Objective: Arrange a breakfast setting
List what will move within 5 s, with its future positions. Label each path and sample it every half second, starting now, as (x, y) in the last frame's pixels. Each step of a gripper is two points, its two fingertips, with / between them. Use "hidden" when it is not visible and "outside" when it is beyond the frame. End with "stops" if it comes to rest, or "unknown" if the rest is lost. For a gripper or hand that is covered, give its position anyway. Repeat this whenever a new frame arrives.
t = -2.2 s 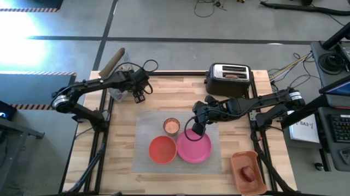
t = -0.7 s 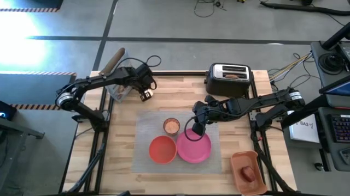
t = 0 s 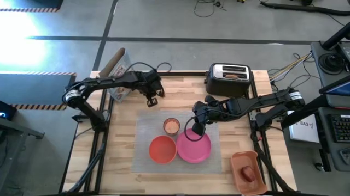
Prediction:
gold utensil holder with spoons: (156, 90) (154, 93) (155, 93) (155, 92) (155, 92) (159, 90) (164, 89) (171, 87) (172, 85) stops
robot's left gripper: (154, 95)/(154, 95) (154, 92)/(155, 92) (153, 92)/(153, 95) (152, 94)/(153, 98) (154, 96)/(154, 98) (162, 93)/(162, 94) (167, 92)/(167, 92) (173, 92)/(173, 92) (173, 87)/(173, 87) stops

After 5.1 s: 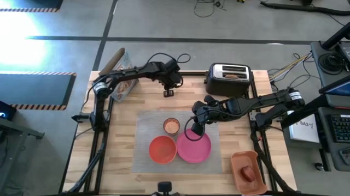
robot's left gripper: (173, 85)/(173, 86) (158, 86)/(159, 88) (146, 97)/(150, 102) (138, 103)/(145, 106) (124, 106)/(132, 108) (111, 102)/(121, 103) (109, 97)/(119, 96) (110, 93)/(119, 92) (119, 94)/(128, 94) (122, 97)/(131, 97) (121, 98)/(130, 98)

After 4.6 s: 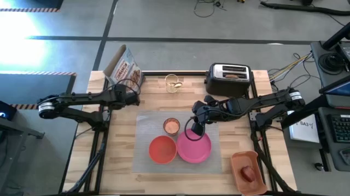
light blue cereal bag: (124, 71) (125, 72) (127, 73) (128, 73) (128, 73) (131, 73) (135, 73) (136, 73) (139, 73) stops
robot's left gripper: (121, 97)/(130, 98) (120, 99)/(130, 99) (120, 100)/(130, 100) (117, 95)/(127, 94) (118, 93)/(128, 92) (128, 94)/(138, 95) (124, 94)/(134, 95) (125, 92)/(135, 94) (132, 95)/(141, 97) (129, 92)/(138, 95) (132, 88)/(141, 90)

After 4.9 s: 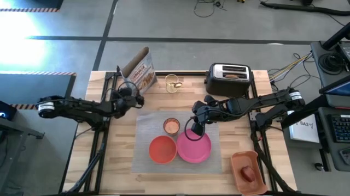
light blue cereal bag: (139, 73) (141, 73) (142, 73) (142, 73) (140, 72) (136, 74) (132, 90) (129, 105) (127, 117) (122, 133) (119, 147)
robot's left gripper: (130, 88)/(139, 90) (135, 87)/(143, 90) (138, 87)/(145, 90) (140, 88)/(144, 89) (136, 87)/(141, 88) (126, 88)/(130, 90) (122, 103)/(125, 105) (118, 116)/(121, 119) (114, 129)/(117, 132) (104, 143)/(106, 148) (95, 154)/(96, 160)

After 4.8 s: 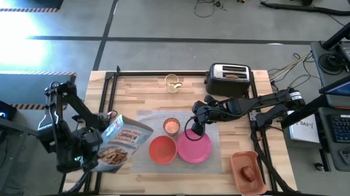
light blue cereal bag: (119, 144) (120, 151) (120, 157) (120, 160) (121, 160) (122, 160) stops
robot's left gripper: (98, 151)/(100, 157) (92, 157)/(93, 163) (99, 160)/(100, 166) (103, 161)/(104, 167) (107, 158)/(109, 163) (107, 158)/(109, 163) (108, 157)/(109, 162) stops

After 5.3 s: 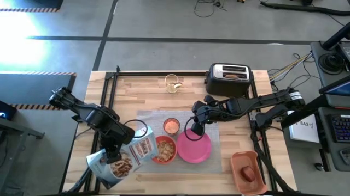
light blue cereal bag: (122, 157) (123, 156) (122, 154) (125, 154) (128, 152) (132, 148) (136, 137) (138, 118) (134, 95) (126, 79) (122, 75)
robot's left gripper: (108, 155)/(110, 160) (108, 154)/(109, 159) (107, 153)/(107, 159) (108, 152)/(109, 158) (112, 151)/(112, 156) (111, 149)/(112, 155) (116, 144)/(117, 149) (122, 128)/(124, 133) (125, 107)/(128, 110) (122, 94)/(126, 95) (121, 92)/(126, 92)

